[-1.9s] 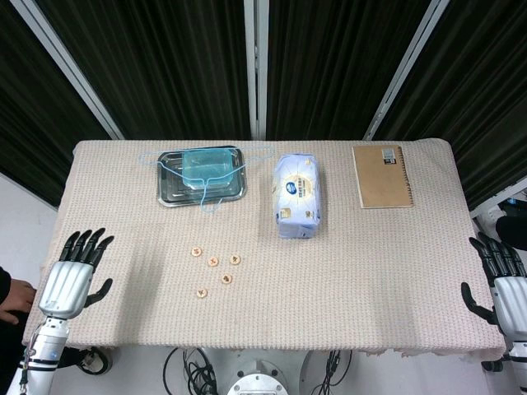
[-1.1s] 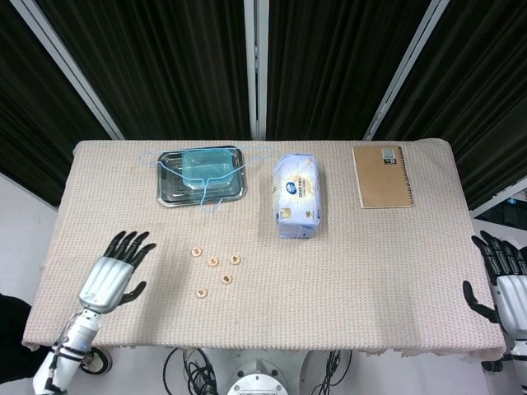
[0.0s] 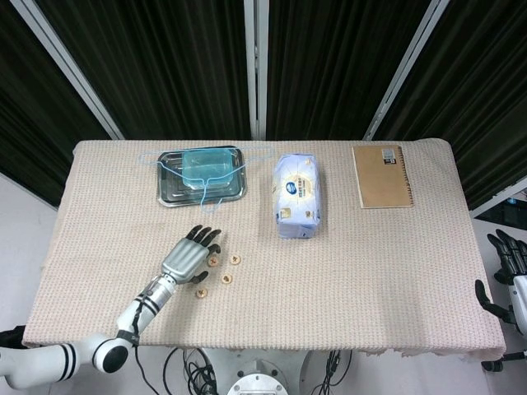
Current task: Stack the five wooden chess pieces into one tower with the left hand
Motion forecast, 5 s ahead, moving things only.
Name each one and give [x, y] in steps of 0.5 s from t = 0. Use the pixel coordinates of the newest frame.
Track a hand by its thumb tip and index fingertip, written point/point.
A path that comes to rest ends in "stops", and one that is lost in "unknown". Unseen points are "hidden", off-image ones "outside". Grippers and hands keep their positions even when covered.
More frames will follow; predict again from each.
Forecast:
wooden chess piece with red character: [213, 262] [213, 262] [213, 262] [211, 259] [203, 253] [198, 251] stops
left robot hand: [207, 273]/[219, 252] [212, 270]/[218, 256] [212, 269]/[217, 257] [211, 265]/[216, 254] [204, 259]/[208, 248] [199, 257]/[202, 247] [198, 258]/[201, 247] [197, 258]/[201, 246] [198, 258]/[203, 246] [201, 262]/[206, 250] [201, 263]/[205, 252]

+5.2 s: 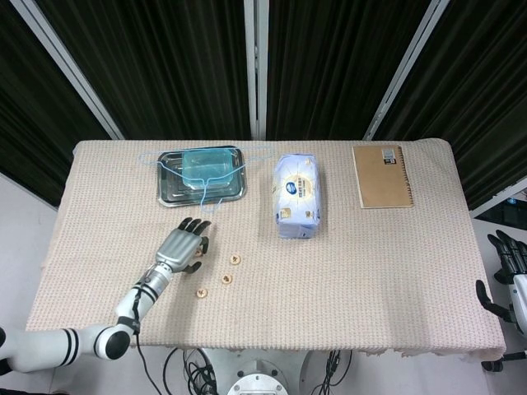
wooden chess piece with black character: [202, 293] [202, 293] [202, 293] [202, 293] [202, 293] [200, 294] [203, 290] [203, 264] [202, 252] [199, 252] [197, 252]
left robot hand: [200, 263]/[204, 253] [206, 274]/[212, 263] [189, 300]/[196, 286] [194, 303]/[205, 284] [198, 302]/[206, 287] [199, 300]/[205, 290] [202, 296]/[207, 285] [203, 270]/[207, 259] [202, 258]/[205, 247] [198, 258]/[203, 247] [197, 258]/[201, 247]

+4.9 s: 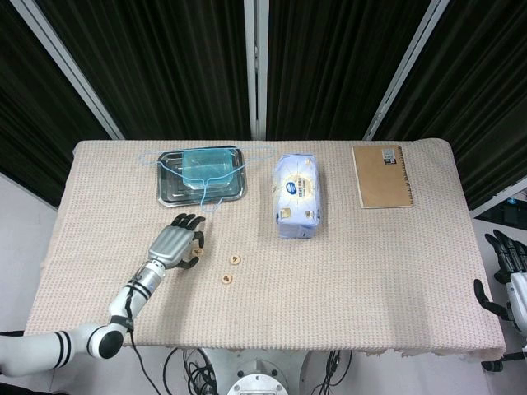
wooden chess piece with black character: [226, 279] [226, 279] [226, 279] [226, 279] [226, 279] [226, 279] [226, 279] [225, 280] [225, 281] [217, 269] [201, 251]
left robot hand: [197, 258]/[201, 247] [197, 258]/[200, 246] [197, 258]/[201, 246] [197, 257]/[201, 244] [202, 264]/[208, 249] [216, 284]/[224, 270] [222, 286]/[229, 274] [222, 286]/[228, 275] [222, 286]/[228, 276] [215, 275]/[220, 264] [200, 258]/[204, 246]

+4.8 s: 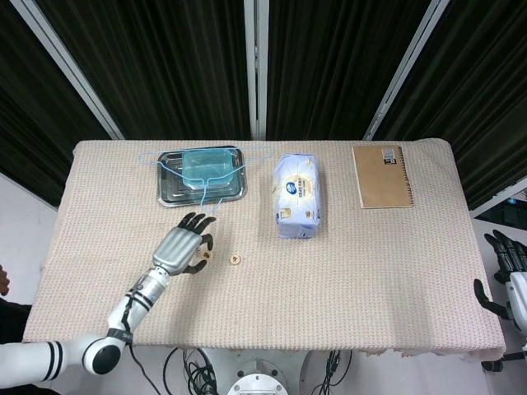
wooden chess piece with black character: [207, 255] [193, 246] [196, 249] [196, 249] [196, 249] hidden hidden hidden hidden hidden [196, 249]
wooden chess piece with black character: [235, 259] [235, 259] [235, 259] [235, 259] [235, 259] [235, 259] [235, 259] [234, 260] [233, 261] [232, 262] [215, 253]
left robot hand: [205, 261]/[209, 249] [192, 253]/[195, 241] [195, 255]/[198, 244] [195, 255]/[201, 238] [207, 261]/[216, 241] [226, 269]/[236, 250] [230, 268]/[238, 252] [231, 268]/[237, 254] [231, 267]/[236, 256] [230, 267]/[235, 257] [213, 259]/[217, 247]

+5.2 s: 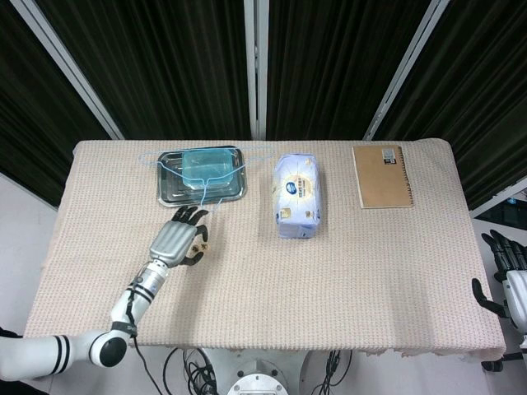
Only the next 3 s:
left robot hand: [203, 253]/[205, 241] [197, 255]/[200, 243] [195, 255]/[197, 244] [194, 255]/[197, 243] [195, 254]/[200, 239] [179, 252]/[188, 225] [112, 268]/[114, 223]

